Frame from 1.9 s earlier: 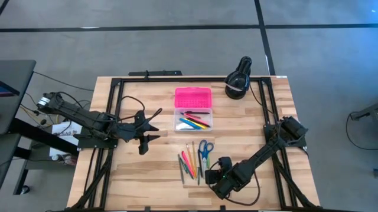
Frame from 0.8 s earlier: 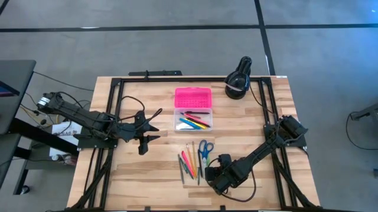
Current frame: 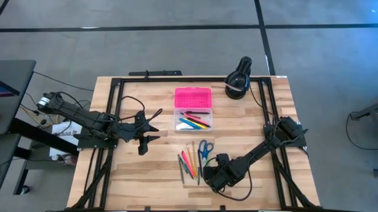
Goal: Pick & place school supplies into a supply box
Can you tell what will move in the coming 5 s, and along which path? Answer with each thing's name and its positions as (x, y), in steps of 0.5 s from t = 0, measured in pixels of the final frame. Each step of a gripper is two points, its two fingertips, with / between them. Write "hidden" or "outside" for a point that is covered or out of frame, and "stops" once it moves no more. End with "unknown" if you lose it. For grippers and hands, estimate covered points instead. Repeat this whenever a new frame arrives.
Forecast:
robot's right gripper: (217, 175)/(221, 175) (219, 177)/(223, 177) (221, 179)/(224, 179) (224, 183)/(226, 182) (229, 183)/(231, 181) (227, 181)/(229, 179) stops

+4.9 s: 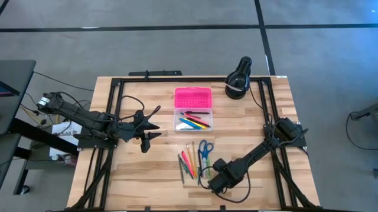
robot's left gripper: (160, 128)/(162, 133) (160, 127)/(162, 132) (160, 127)/(162, 132) (160, 131)/(161, 136) (156, 138)/(157, 144) (155, 138)/(156, 144) (154, 136)/(156, 142) (154, 136)/(156, 141) (154, 136)/(156, 142) (156, 138)/(158, 143) (170, 157)/(171, 163)
robot's right gripper: (226, 178)/(227, 178) (228, 176)/(228, 176) (222, 165)/(222, 165) (208, 141)/(208, 141) (197, 119)/(197, 119) (196, 111)/(197, 111) (202, 117)/(202, 117) (201, 116)/(202, 115) (199, 121)/(200, 119) (208, 127)/(210, 125) (218, 144)/(219, 142)

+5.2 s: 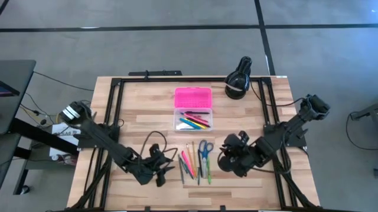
gray pen: (181, 169) (181, 169) (181, 169) (181, 169) (181, 170) (178, 172) (170, 170) (167, 168) stops
robot's left gripper: (173, 161)/(175, 167) (180, 164)/(181, 170) (183, 161)/(183, 167) (183, 161)/(184, 167) (183, 166)/(184, 171) (180, 169)/(180, 174) (172, 165)/(172, 171) (170, 162)/(170, 168) (161, 161)/(164, 165) (162, 164)/(165, 167) (164, 163)/(168, 166)

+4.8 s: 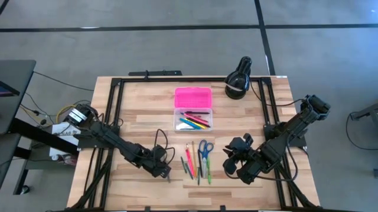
gray pen: (167, 168) (167, 168) (167, 168) (165, 168) (161, 168) (157, 168) (155, 168) hidden hidden hidden hidden
robot's left gripper: (164, 163)/(168, 166) (164, 162)/(169, 165) (162, 162)/(166, 164) (161, 162)/(163, 164) (159, 164)/(161, 166) (159, 168)/(159, 170) (157, 166)/(157, 169) (153, 166)/(154, 171) (154, 167)/(155, 171) (153, 163)/(154, 167) (154, 163)/(155, 167)

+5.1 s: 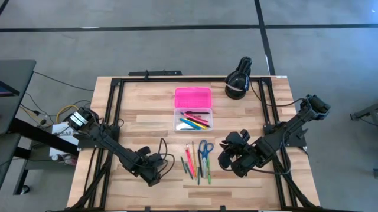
robot's left gripper: (155, 164)/(156, 168) (153, 162)/(155, 166) (157, 165)/(159, 169) (154, 164)/(158, 171) (153, 162)/(155, 167) (153, 162)/(154, 165) (154, 163)/(154, 164) (157, 164)/(157, 164) (168, 157)/(168, 158) (183, 129)/(183, 130) (192, 114)/(192, 115)
robot's right gripper: (220, 144)/(222, 142) (220, 144)/(222, 142) (220, 144)/(221, 142) (220, 144)/(221, 142) (220, 144)/(221, 142) (220, 144)/(221, 142) (220, 144)/(221, 142) (220, 144)/(221, 142) (220, 144)/(221, 142) (217, 146)/(219, 144) (209, 157)/(211, 155)

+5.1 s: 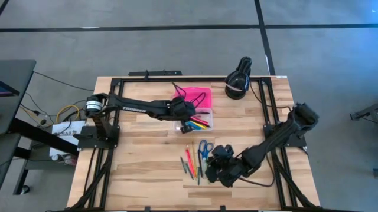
light green pen: (209, 170) (209, 170) (209, 170) (209, 170) (209, 170) (209, 170) (209, 170) (209, 170) hidden (220, 173) (225, 175)
robot's left gripper: (191, 114)/(191, 114) (192, 113)/(192, 115) (192, 116)/(193, 122) (189, 127)/(190, 134) (184, 137)/(185, 144) (180, 142)/(181, 149) (177, 146)/(178, 153) (176, 146)/(177, 153) (175, 144)/(177, 150) stops
robot's right gripper: (206, 161)/(208, 159) (205, 163)/(206, 161) (211, 163)/(214, 162) (212, 164)/(214, 163) (210, 171)/(213, 169) (208, 169)/(212, 167) (208, 171)/(212, 170) (213, 171)/(217, 169) (219, 174)/(223, 172) (226, 177)/(229, 175) (227, 173)/(228, 172)

